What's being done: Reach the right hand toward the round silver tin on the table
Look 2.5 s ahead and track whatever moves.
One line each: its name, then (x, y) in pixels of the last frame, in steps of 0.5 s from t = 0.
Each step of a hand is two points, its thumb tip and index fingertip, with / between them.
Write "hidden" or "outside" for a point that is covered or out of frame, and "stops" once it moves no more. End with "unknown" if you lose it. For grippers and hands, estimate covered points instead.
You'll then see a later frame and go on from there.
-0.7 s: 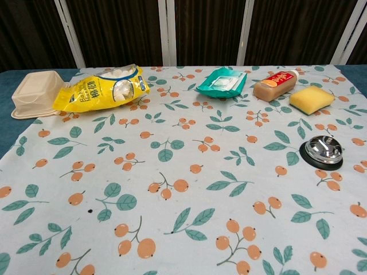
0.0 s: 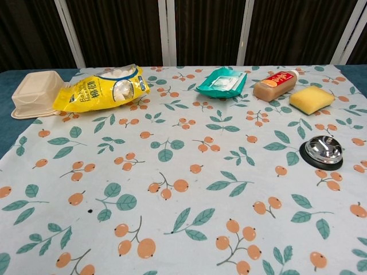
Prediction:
five-fingered robot hand: outside outside (355, 105)/(314, 85) (306, 118)/(271, 102) (305, 133)/(272, 117) (304, 140)/(271, 123)

